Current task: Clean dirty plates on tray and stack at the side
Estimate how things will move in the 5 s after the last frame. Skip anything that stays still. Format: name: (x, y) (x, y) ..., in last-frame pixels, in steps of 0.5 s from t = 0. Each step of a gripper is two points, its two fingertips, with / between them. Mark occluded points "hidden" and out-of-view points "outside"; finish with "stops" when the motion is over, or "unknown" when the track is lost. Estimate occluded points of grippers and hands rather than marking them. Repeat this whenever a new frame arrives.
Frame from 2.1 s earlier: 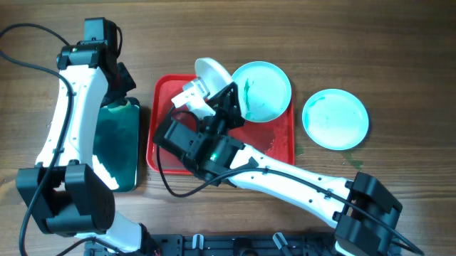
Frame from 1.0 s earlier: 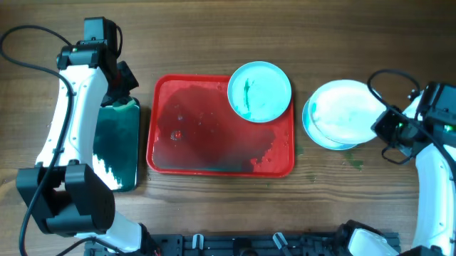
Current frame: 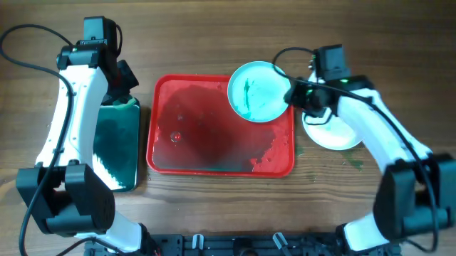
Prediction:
light blue plate: (259, 92) (240, 106) (220, 121) (206, 121) (199, 116) (198, 114) (198, 115) (197, 116) (201, 116) (207, 117) (226, 96)
green sponge: (123, 102) (123, 102) (123, 102) (128, 104) (163, 112) (185, 116) (184, 116) (184, 115) (164, 114) (131, 111) (122, 112)
robot's left gripper: (120, 91)/(120, 91) (120, 91)/(120, 91) (120, 91)/(120, 91) (120, 91)/(120, 91) (179, 104)/(179, 104) (197, 123)/(197, 123) (180, 111)/(180, 111) (200, 103)/(200, 103) (193, 126)/(193, 126) (139, 93)/(139, 93) (118, 104)/(118, 104)
robot's right gripper: (287, 96)/(300, 103) (267, 121)/(268, 121) (242, 111)/(254, 108) (234, 116)/(235, 116) (228, 115)/(228, 115) (227, 115)/(228, 115) (227, 115)/(227, 115) (226, 116)/(226, 116) (225, 116)/(225, 116) (227, 116)/(227, 116) (255, 92)/(255, 92)

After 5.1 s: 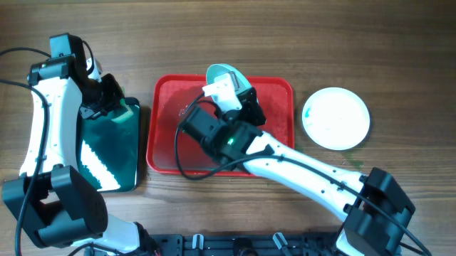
light blue plate: (231, 91) (221, 94) (302, 82) (335, 102) (336, 118) stops
green sponge: (121, 112) (121, 112) (121, 112) (121, 112) (116, 130) (117, 146) (113, 141) stops
robot's left gripper: (118, 104)/(118, 104) (118, 104)/(119, 104) (119, 105)/(119, 105) (119, 105)/(119, 105) (108, 121)/(108, 121) (106, 145)/(119, 135) (73, 126)/(104, 100) (73, 126)/(104, 100) (73, 126)/(104, 100) (73, 126)/(104, 100) (77, 106)/(114, 83)
robot's right gripper: (253, 89)/(253, 89) (240, 93)/(241, 92) (308, 74)/(309, 74) (372, 130)/(372, 130) (327, 103)/(357, 118) (320, 107)/(350, 119) (360, 110)/(405, 119) (375, 118)/(425, 127) (336, 125)/(376, 123) (328, 129)/(365, 128) (328, 129)/(365, 128)

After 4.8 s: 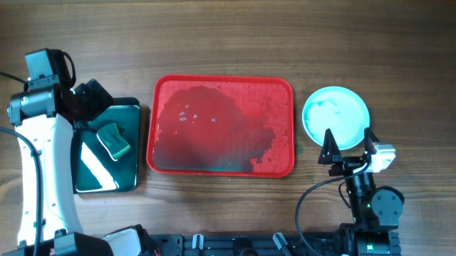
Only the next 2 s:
robot's left gripper: (73, 126)/(104, 100) (89, 125)/(125, 111) (117, 137)/(151, 132) stops

